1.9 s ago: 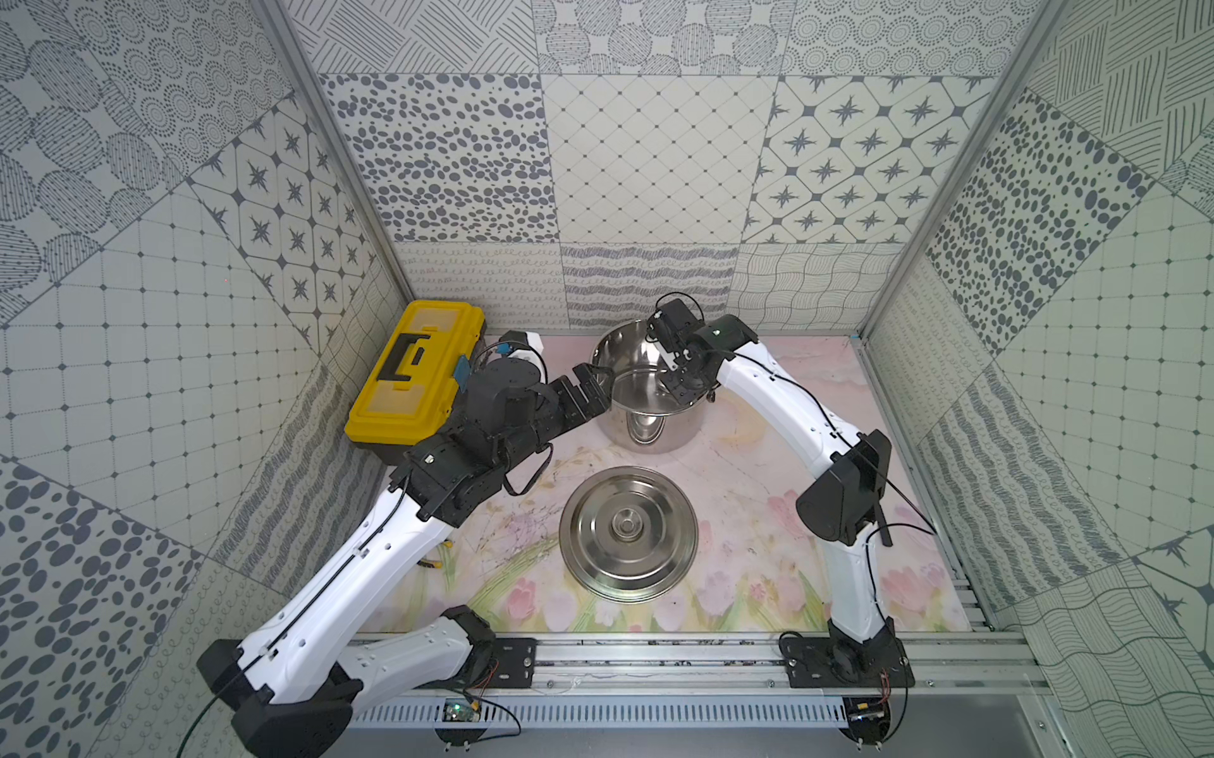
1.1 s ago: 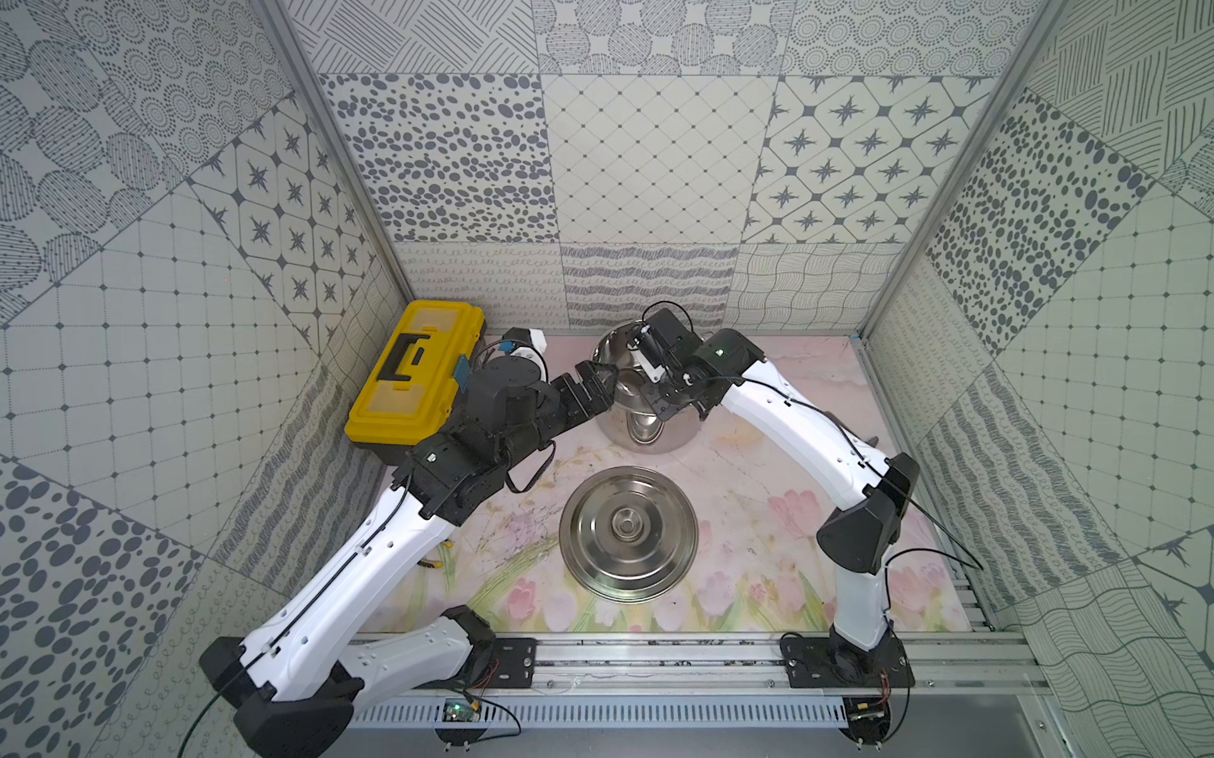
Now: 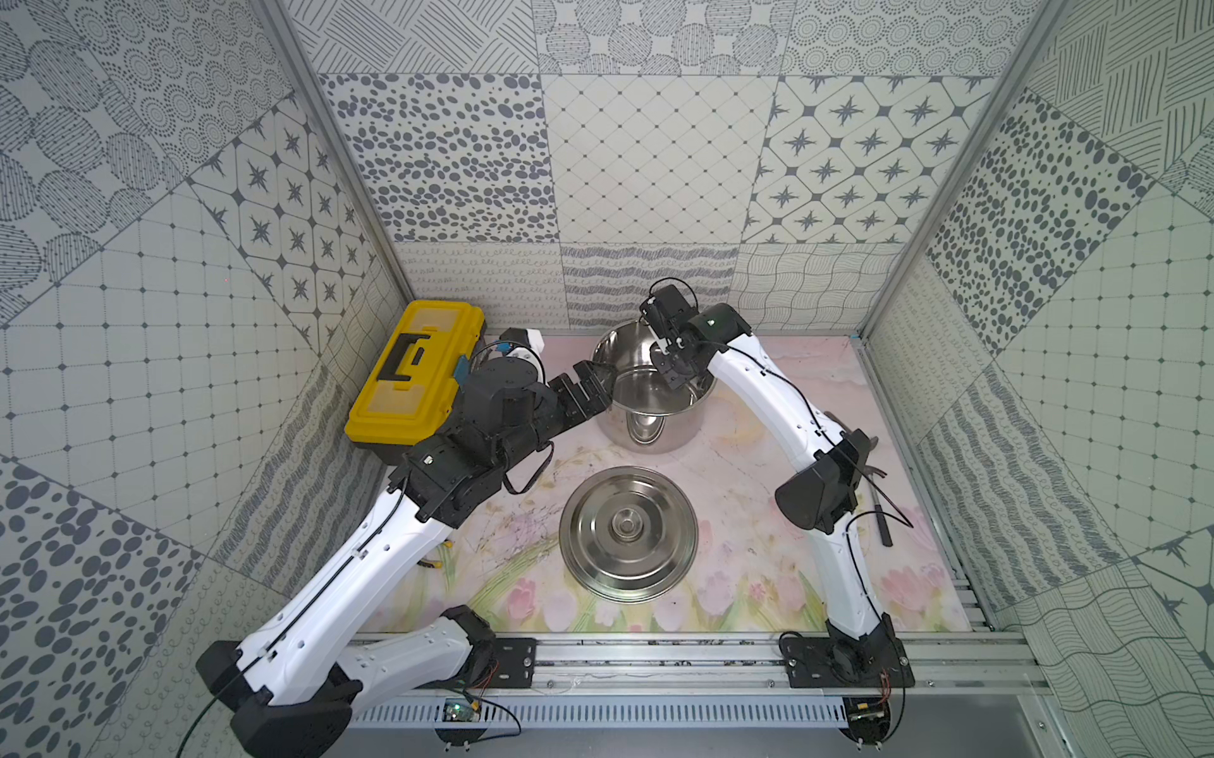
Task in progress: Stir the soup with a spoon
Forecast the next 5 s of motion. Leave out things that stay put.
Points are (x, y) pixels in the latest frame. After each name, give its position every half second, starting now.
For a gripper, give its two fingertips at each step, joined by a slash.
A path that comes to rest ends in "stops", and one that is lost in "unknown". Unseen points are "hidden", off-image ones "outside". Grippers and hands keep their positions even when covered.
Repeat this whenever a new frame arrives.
steel ladle: (664, 370) (673, 388) (662, 395) (656, 386) (662, 373) (666, 379) (671, 398) (653, 394) (656, 370) (671, 376) (690, 390)
robot's right gripper: (681, 367)/(683, 366) (702, 387)/(704, 386) (681, 406)/(683, 404) (652, 383)/(654, 381) (668, 366)/(670, 365) (692, 385)/(694, 383) (696, 405)/(698, 403) (666, 396)/(668, 395) (660, 373)/(662, 372) (687, 370)/(689, 369) (711, 389)/(713, 388)

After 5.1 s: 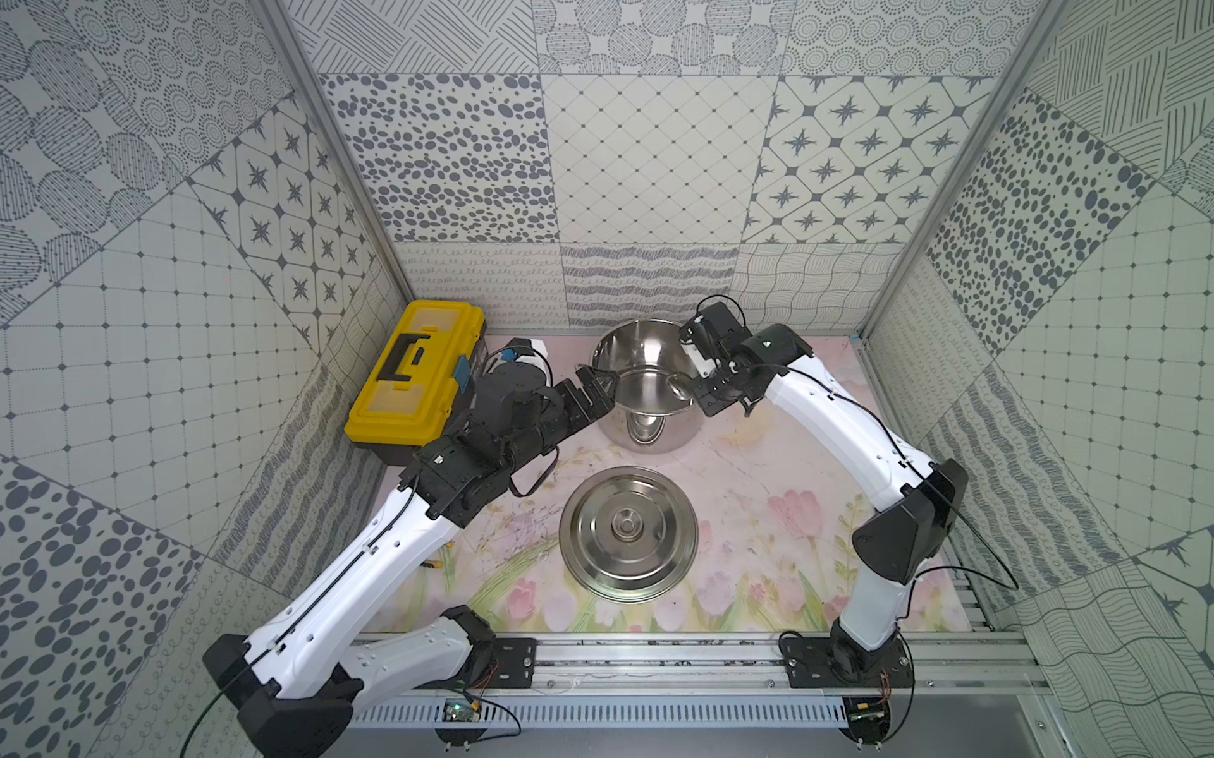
steel ladle: (694, 392) (663, 398) (650, 380) (675, 371) (694, 390) (672, 396) (654, 374) (679, 362) (687, 385) (672, 392) (653, 372)
robot's left gripper: (577, 402)/(617, 376) (580, 404)/(619, 377) (576, 402)/(615, 376) (573, 402)/(611, 376) (579, 404)/(618, 378) (590, 379)/(631, 356) (589, 364)/(631, 347) (591, 374)/(633, 362) stops
robot's right gripper: (711, 395)/(713, 393) (675, 399)/(677, 398) (661, 381)/(664, 380) (689, 373)/(691, 372) (709, 394)/(711, 392) (688, 405)/(690, 404) (666, 380)/(668, 379) (689, 363)/(692, 362) (709, 387)/(712, 386) (687, 401)/(690, 400) (660, 376)/(662, 374)

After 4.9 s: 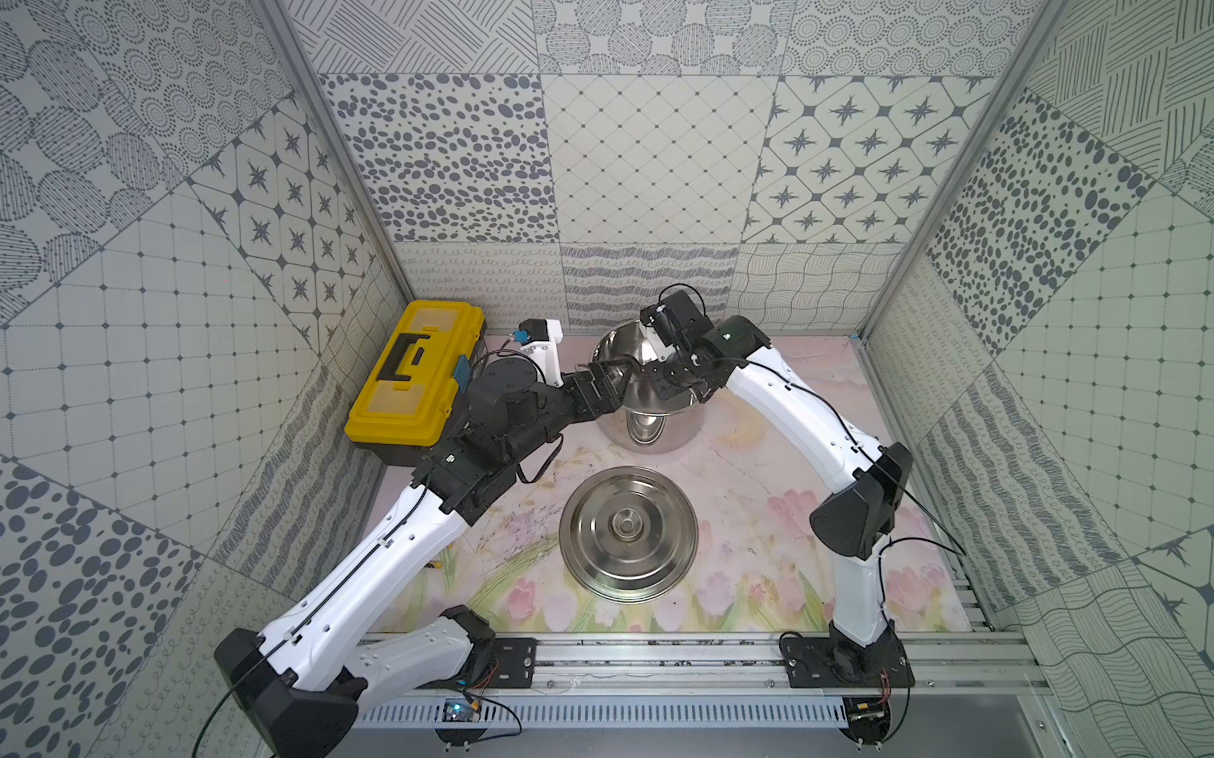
steel ladle: (651, 373) (664, 366) (677, 387) (670, 397) (645, 380) (674, 371) (686, 382) (692, 373) (742, 359) (773, 387) (767, 420)
robot's right gripper: (663, 378)/(665, 377) (679, 368)/(681, 367) (700, 391)/(702, 390) (685, 408)/(687, 407) (657, 380)/(659, 379) (687, 370)/(690, 369) (704, 394)/(706, 393) (684, 396)/(687, 395) (762, 363)/(764, 364) (791, 409)/(792, 411) (779, 436)/(779, 438)

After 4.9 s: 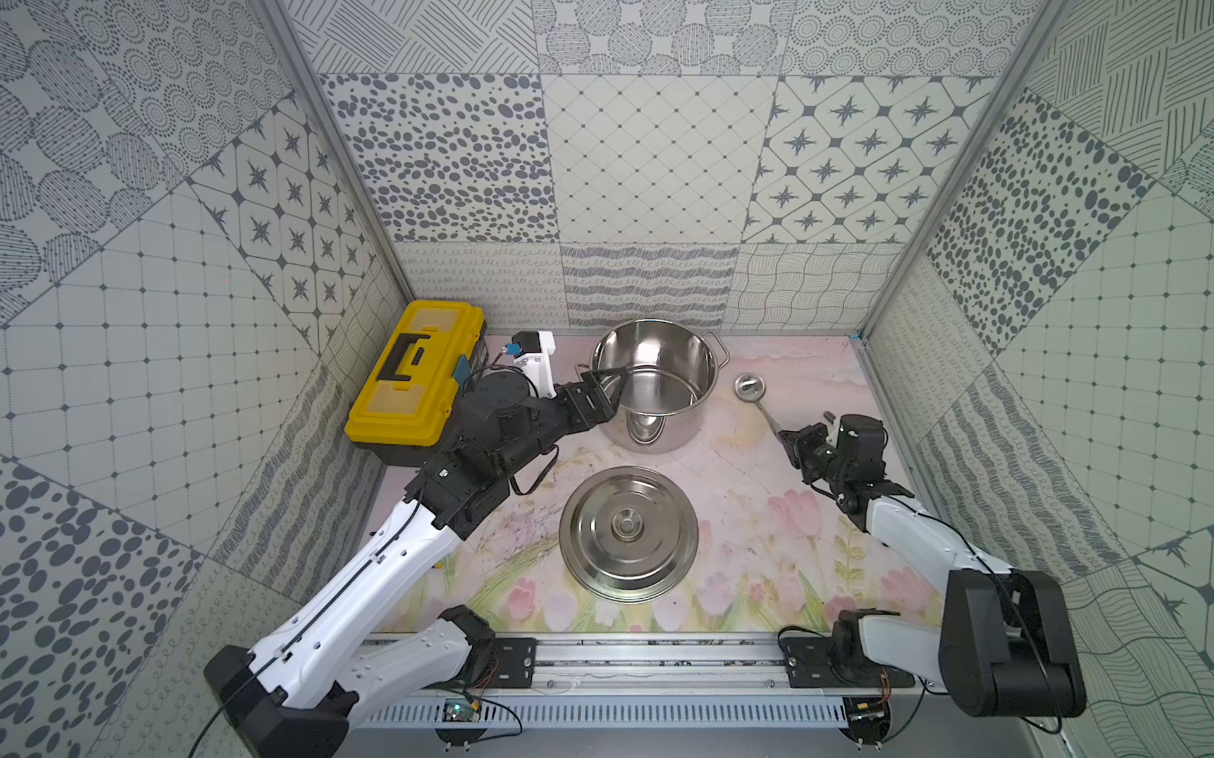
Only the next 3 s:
robot's left gripper: (588, 384)/(626, 372) (589, 388)/(626, 374) (561, 393)/(605, 383) (514, 444)/(563, 444) (491, 448)/(537, 446) stops
robot's right gripper: (780, 434)/(780, 436) (774, 463)/(782, 498) (809, 410)/(845, 439) (800, 435)/(845, 449) (782, 431)/(825, 436) (775, 428)/(818, 430) (774, 428)/(816, 430)

